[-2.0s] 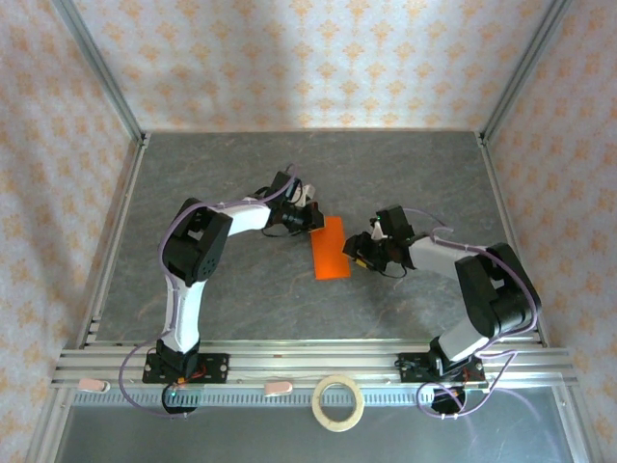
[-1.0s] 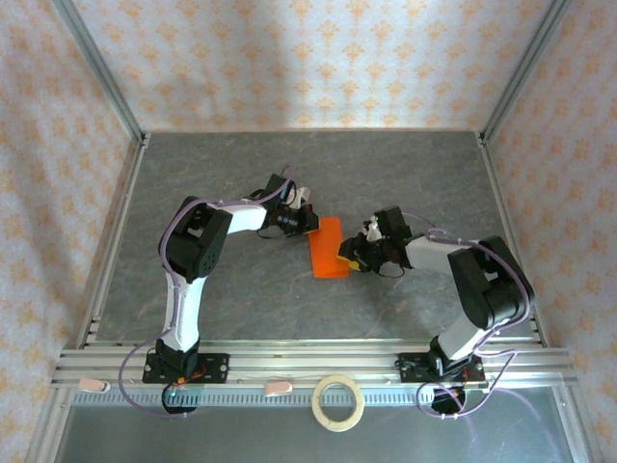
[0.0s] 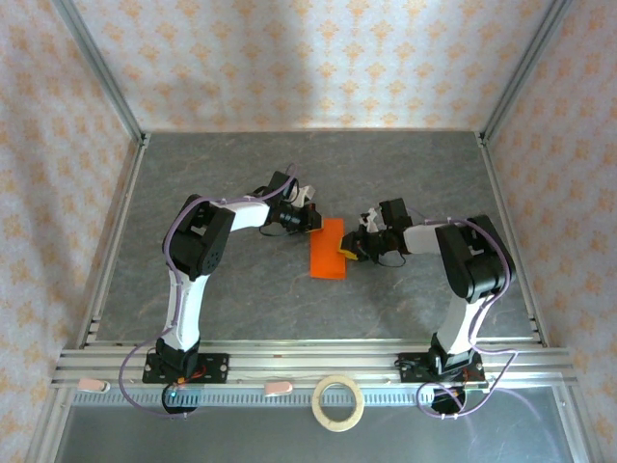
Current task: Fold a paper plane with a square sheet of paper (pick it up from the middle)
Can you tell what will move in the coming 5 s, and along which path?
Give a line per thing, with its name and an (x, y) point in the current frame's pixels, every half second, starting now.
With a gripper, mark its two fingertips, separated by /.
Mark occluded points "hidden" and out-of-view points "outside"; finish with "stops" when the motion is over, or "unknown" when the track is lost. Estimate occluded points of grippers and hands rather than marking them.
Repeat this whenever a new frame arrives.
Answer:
orange folded paper: (327, 249) (329, 246) (331, 244) (332, 243) (332, 242) (332, 241) (332, 241) (332, 240) (335, 242) (341, 247) (342, 248)
robot's left gripper: (322, 226)/(322, 226) (322, 226)/(322, 226) (314, 209)/(322, 208) (332, 248)/(345, 261) (336, 252)/(351, 275) (331, 246)/(345, 268) (333, 248)/(340, 259) (336, 254)/(336, 255) (339, 248)/(339, 248) (348, 249)/(348, 249) (348, 250)/(348, 250)
robot's right gripper: (337, 249)/(340, 252) (336, 245)/(337, 246) (340, 247)/(340, 247) (341, 240)/(341, 240) (341, 240)/(341, 240) (341, 240)/(341, 240) (341, 240)/(341, 240) (347, 235)/(354, 242) (375, 229)/(382, 235) (362, 256)/(363, 256) (352, 262)/(352, 262)

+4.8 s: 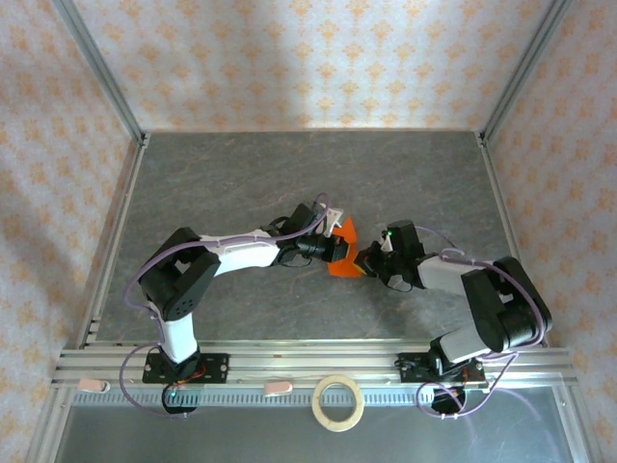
robot's left gripper: (348, 250)/(348, 250) (347, 251)/(348, 251) (341, 252)/(341, 252) (336, 254)/(336, 254) (332, 255)/(332, 255) stops

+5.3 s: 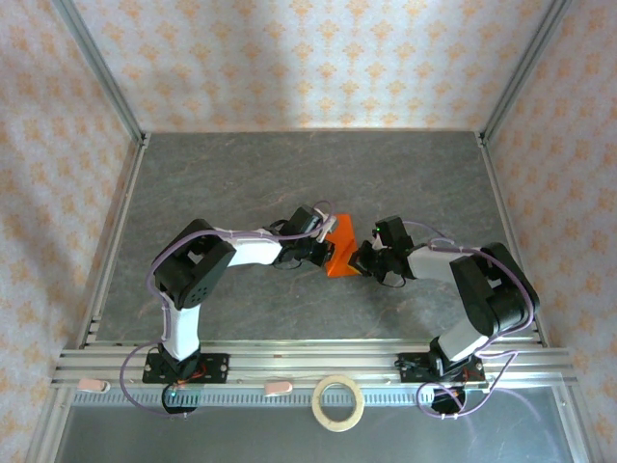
robot's right gripper: (350, 265)/(350, 265) (350, 265)/(350, 265) (350, 265)/(350, 265) (349, 265)/(349, 265) (349, 264)/(349, 264) (346, 252)/(346, 252) (339, 247)/(340, 247) (342, 253)/(342, 253) (347, 242)/(347, 242) (350, 238)/(350, 238) (353, 239)/(353, 239)

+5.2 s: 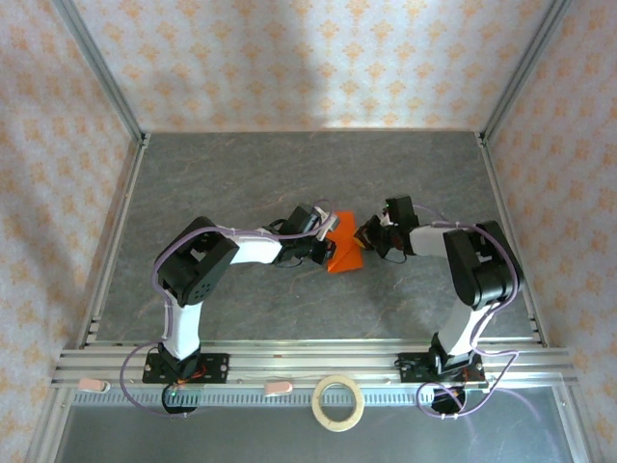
robot's left gripper: (333, 250)/(333, 250) (333, 250)/(333, 250) (329, 248)/(334, 251) (327, 237)/(329, 238) (340, 262)/(341, 262) (341, 264)/(341, 264) (338, 269)/(338, 269) (333, 273)/(334, 273) (338, 259)/(338, 259) (339, 263)/(340, 263) (335, 268)/(336, 268)
robot's right gripper: (354, 238)/(354, 238) (343, 246)/(343, 246) (345, 250)/(345, 250) (345, 250)/(345, 250) (345, 250)/(345, 250) (345, 250)/(345, 250) (345, 250)/(345, 250) (345, 250)/(345, 250) (345, 250)/(345, 250) (344, 250)/(344, 250) (339, 249)/(339, 249)

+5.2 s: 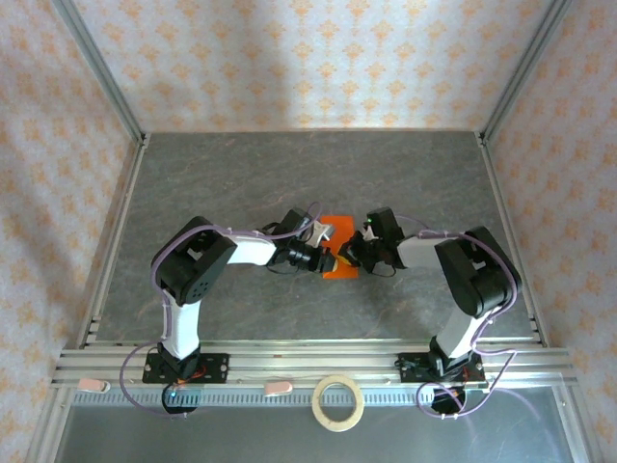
robot's left gripper: (335, 268)/(335, 268) (335, 268)/(335, 268) (335, 269)/(335, 269) (334, 269)/(334, 269) (339, 262)/(339, 262) (329, 271)/(329, 271) (318, 277)/(319, 277) (335, 269)/(336, 269) (324, 284)/(324, 284) (332, 266)/(332, 266) (319, 279)/(320, 279)
robot's right gripper: (339, 256)/(339, 256) (348, 249)/(348, 249) (359, 236)/(359, 236) (344, 249)/(345, 249) stops

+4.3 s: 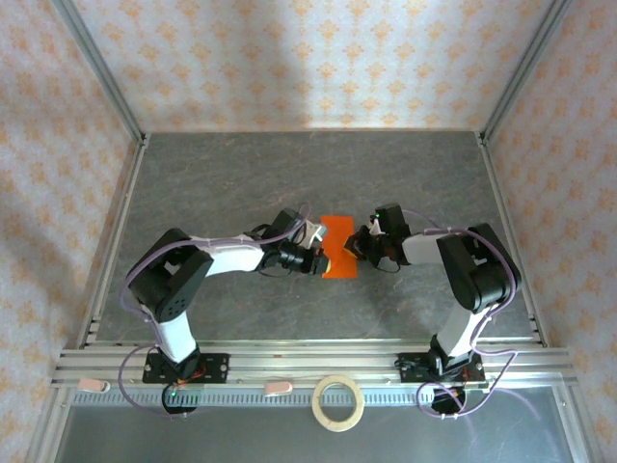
robot's left gripper: (329, 268)/(329, 268) (325, 274)/(326, 274) (322, 275)/(322, 275) (329, 266)/(330, 266) (329, 267)/(329, 267) (329, 266)/(329, 267) (327, 267)/(328, 267) (335, 245)/(335, 245) (329, 256)/(329, 256) stops
robot's right gripper: (345, 248)/(345, 248) (345, 248)/(345, 248) (345, 248)/(345, 248) (345, 248)/(345, 248) (339, 259)/(339, 259) (350, 252)/(350, 252) (356, 237)/(360, 241) (351, 259)/(359, 266) (345, 267)/(354, 273) (341, 267)/(350, 274) (334, 252)/(343, 259)

